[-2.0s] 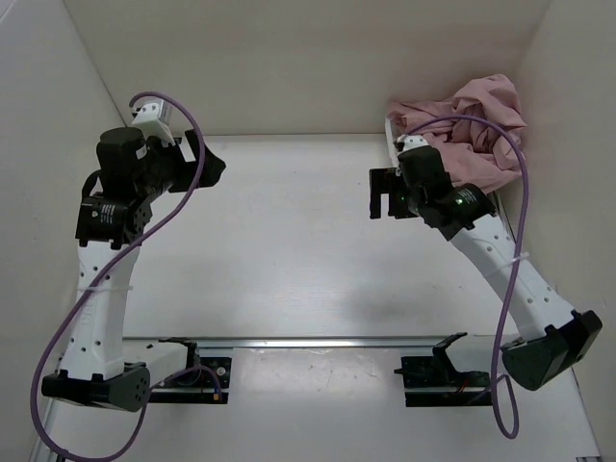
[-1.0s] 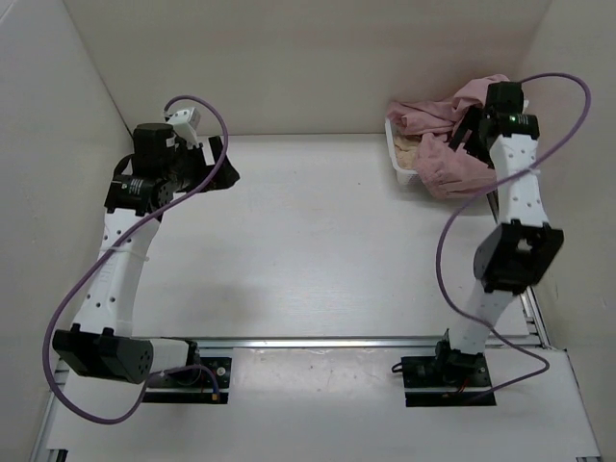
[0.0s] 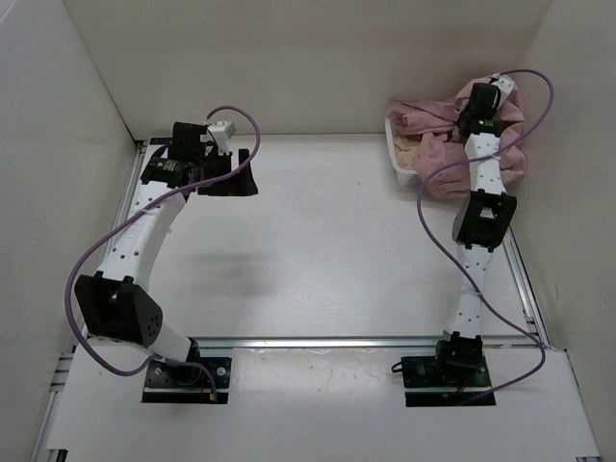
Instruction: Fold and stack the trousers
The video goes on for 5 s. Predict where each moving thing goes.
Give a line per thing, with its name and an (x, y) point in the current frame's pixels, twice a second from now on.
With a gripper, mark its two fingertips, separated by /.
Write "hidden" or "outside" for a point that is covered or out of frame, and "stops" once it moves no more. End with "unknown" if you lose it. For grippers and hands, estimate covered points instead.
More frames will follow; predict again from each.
pink trousers: (468, 138) (389, 181) (298, 231) (279, 240) (303, 222) (328, 205) (335, 217) (319, 232) (318, 233) (313, 228) (334, 218)
robot's left gripper: (229, 190)/(257, 190) (218, 181)/(248, 178) (126, 164)/(159, 144) (214, 266)/(242, 252) (261, 249)/(261, 249) (322, 156)/(322, 156) (288, 137)/(312, 130) (244, 194)/(244, 194) (216, 238)/(239, 221) (205, 234)/(229, 217) (223, 230)/(249, 216)
robot's right gripper: (471, 122)/(472, 122) (417, 47)/(417, 47) (327, 150)/(356, 150) (353, 227)/(384, 230) (340, 248)/(370, 251) (410, 189)/(445, 200) (419, 208)/(455, 220) (362, 280)/(395, 275) (296, 288)/(323, 277) (321, 249)/(321, 249) (399, 157)/(420, 164)

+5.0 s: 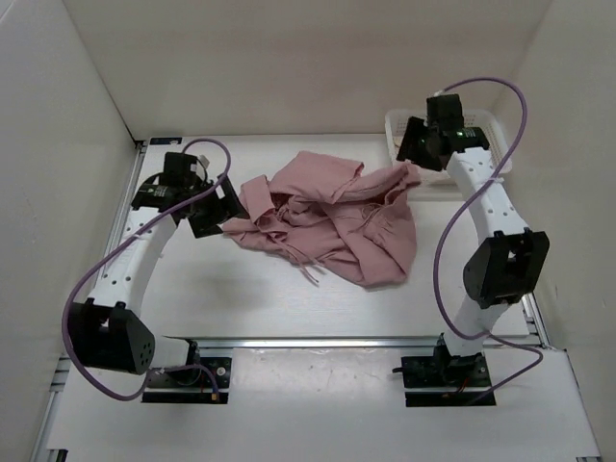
pink trousers: (334, 218) (334, 218) (334, 218) (317, 202) (306, 215) (296, 229) (286, 243) (283, 200) (279, 152) (298, 195) (308, 218)
robot's left gripper: (223, 230)/(249, 216) (268, 256)/(296, 247) (286, 247)/(290, 245) (256, 198)/(256, 198) (189, 150)/(219, 135) (204, 219)/(206, 217) (204, 290)/(228, 269) (209, 209)/(209, 209) (157, 125)/(157, 125) (196, 196)/(217, 185) (203, 244)/(228, 228)
robot's right gripper: (399, 158)/(421, 164) (392, 228)/(420, 235) (383, 238)/(389, 238) (398, 174)/(398, 174) (429, 191)/(429, 191) (414, 245)/(414, 245) (415, 236)/(415, 236) (412, 211)/(412, 211) (452, 158)/(452, 158) (439, 209)/(439, 209) (433, 224)/(433, 224)

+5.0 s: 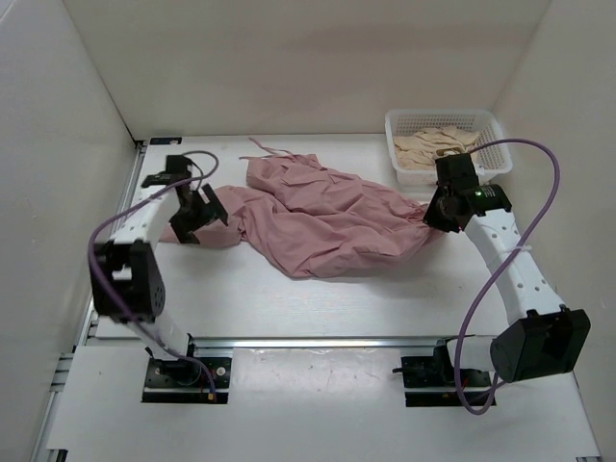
pink trousers: (308, 218) (310, 218) (290, 147) (316, 203) (321, 215) (324, 217) (324, 218) (324, 205) (326, 226) (328, 246) (328, 246)
robot's left gripper: (199, 241)/(225, 224) (209, 211)/(209, 211) (135, 113)/(135, 113) (165, 198)/(173, 192) (176, 224)/(195, 205) (184, 214)/(196, 202) (185, 206)/(192, 199) (174, 149)/(174, 149) (135, 139)/(135, 139) (147, 220)/(166, 199) (247, 158)/(272, 149)
robot's right gripper: (433, 224)/(433, 224) (436, 222)/(436, 222) (455, 133)/(455, 133) (454, 241)/(454, 241) (455, 238)/(455, 238) (450, 240)/(450, 240) (446, 242)/(446, 242) (453, 181)/(453, 181) (474, 192)/(474, 192) (461, 247)/(481, 265) (427, 223)/(427, 224)

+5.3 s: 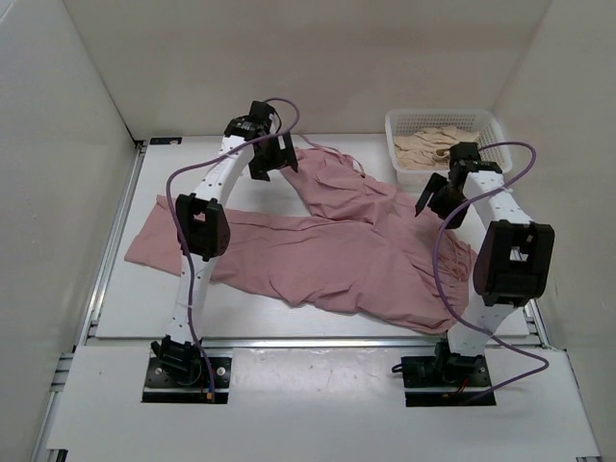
pink trousers: (328, 246) (328, 246) (323, 249) (314, 256) (315, 260) (315, 260) (311, 257) (305, 254) (305, 257) (303, 253) (300, 249)
robot's left gripper: (270, 179)/(295, 170) (283, 181)/(306, 170) (297, 187)/(297, 187) (244, 230)/(273, 220) (230, 174)/(259, 166) (229, 212)/(253, 206) (243, 198)/(243, 198) (210, 160)/(210, 160) (221, 185)/(221, 185) (218, 175)/(218, 175) (196, 150)/(196, 150)
robot's right gripper: (417, 215)/(439, 227) (413, 221)/(432, 233) (414, 227)/(430, 236) (406, 255)/(422, 265) (416, 221)/(433, 232) (419, 224)/(432, 238) (432, 230)/(432, 230) (438, 226)/(441, 228) (423, 221)/(434, 232) (431, 232)/(431, 232) (452, 223)/(452, 223)

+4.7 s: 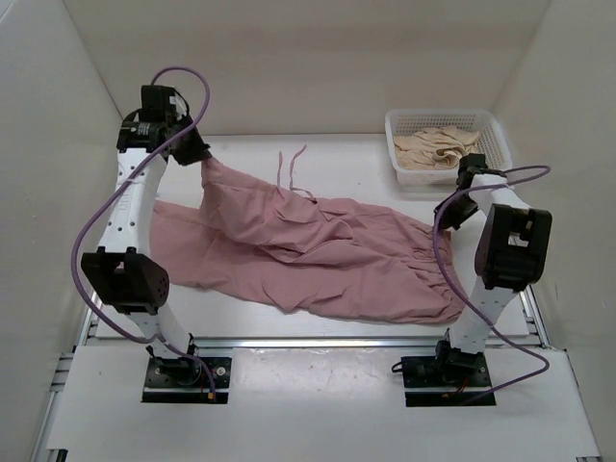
pink trousers: (301, 250) (299, 248) (299, 247) (300, 248) (300, 248) (299, 247) (294, 240) (296, 245) stops
robot's left gripper: (209, 155)/(209, 155) (180, 151)/(180, 151) (194, 148)/(218, 132) (176, 170)/(190, 159) (178, 202)/(193, 192) (175, 182)/(175, 182) (140, 116)/(146, 112) (155, 167)/(179, 152) (160, 210)/(182, 197) (168, 211)/(182, 201) (181, 173)/(197, 161)
robot's right gripper: (437, 229)/(437, 229) (460, 230)/(460, 230) (464, 215)/(464, 215) (466, 217)/(466, 217) (465, 216)/(465, 216) (466, 216)/(466, 216) (482, 207)/(482, 207) (475, 196)/(484, 208) (447, 234)/(450, 237) (439, 242)/(446, 248) (437, 244)/(443, 249)

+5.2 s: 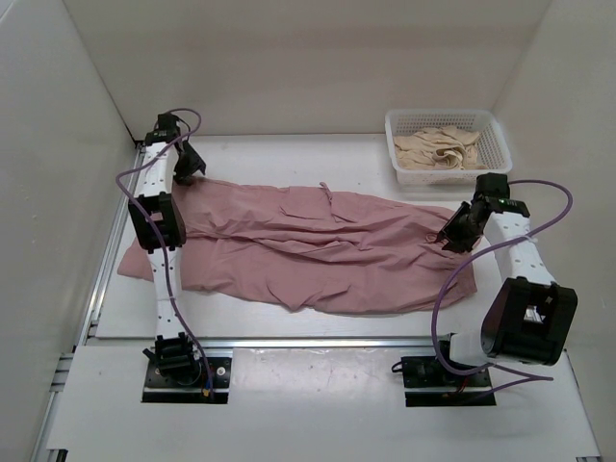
robot's left gripper: (190, 184)/(202, 174) (193, 166)/(193, 166) (193, 144)/(193, 144) (197, 146)/(218, 131) (149, 178)/(173, 157) (167, 187)/(185, 175) (182, 186)/(185, 184) (161, 194)/(161, 194) (141, 201)/(163, 183) (162, 286)/(180, 263) (170, 273)/(186, 251)
robot's right gripper: (437, 241)/(443, 247) (439, 240)/(445, 245) (440, 241)/(446, 246) (442, 241)/(449, 248) (444, 233)/(466, 253) (439, 252)/(461, 272) (438, 255)/(461, 275) (439, 251)/(461, 270) (439, 249)/(461, 268) (428, 264)/(444, 278) (418, 297)/(431, 314)

